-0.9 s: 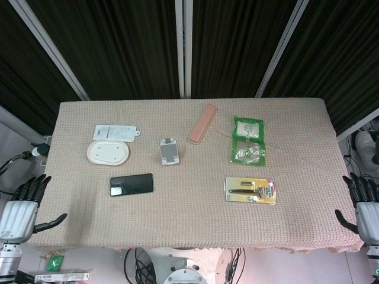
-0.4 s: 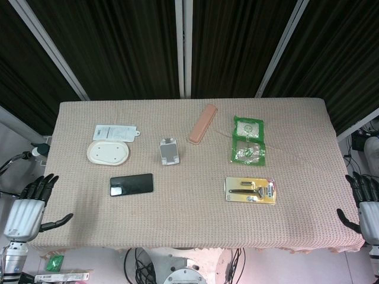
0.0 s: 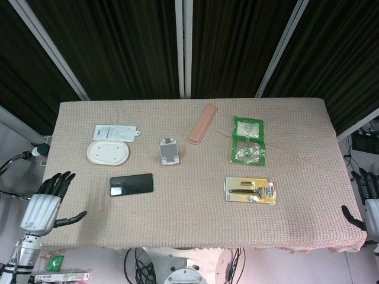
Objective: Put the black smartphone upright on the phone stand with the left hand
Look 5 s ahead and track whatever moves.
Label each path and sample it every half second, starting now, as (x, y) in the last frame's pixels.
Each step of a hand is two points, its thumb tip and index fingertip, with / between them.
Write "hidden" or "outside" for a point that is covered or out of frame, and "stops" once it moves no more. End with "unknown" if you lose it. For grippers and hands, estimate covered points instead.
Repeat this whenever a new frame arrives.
black smartphone: (131, 185) (131, 185) (131, 185) (131, 185) (131, 185) (131, 185) (131, 185) (129, 184) (127, 183) (130, 175) (138, 156)
left robot hand: (86, 212)/(75, 174) (119, 207)/(110, 171) (131, 204)/(126, 170) (133, 202)/(130, 171) (133, 199)/(131, 173) (130, 196)/(130, 173) (128, 195)/(130, 174) (125, 194)/(129, 173) (122, 193)/(126, 171) (124, 182)/(128, 160) (129, 156)/(133, 135)
right robot hand: (343, 206)/(352, 172) (349, 204)/(360, 170) (353, 203)/(365, 168) (355, 203)/(368, 169) (357, 204)/(370, 169) (356, 204)/(369, 169) (355, 205)/(368, 170) (353, 205)/(365, 170) stops

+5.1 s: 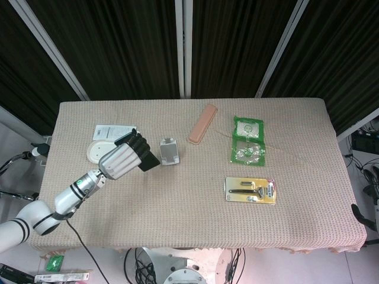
black smartphone: (139, 152) (159, 148) (165, 148) (166, 146) stops
left robot hand: (130, 151)/(134, 130) (149, 146)/(168, 130) (156, 147)/(176, 131) (157, 144)/(176, 128) (158, 145)/(176, 129) (156, 146)/(175, 130) (156, 146)/(175, 130) (155, 146)/(175, 130) (155, 147)/(176, 135) (127, 146)/(124, 122) (75, 204)/(54, 166)
right robot hand: (353, 205)/(364, 170) (356, 205)/(370, 170) (360, 205)/(375, 170) (362, 206)/(377, 172) (362, 206)/(378, 172) (364, 207)/(378, 173) (365, 207)/(378, 173) (365, 206)/(378, 173) (366, 206)/(378, 173) (370, 207)/(378, 174) (351, 212)/(361, 177)

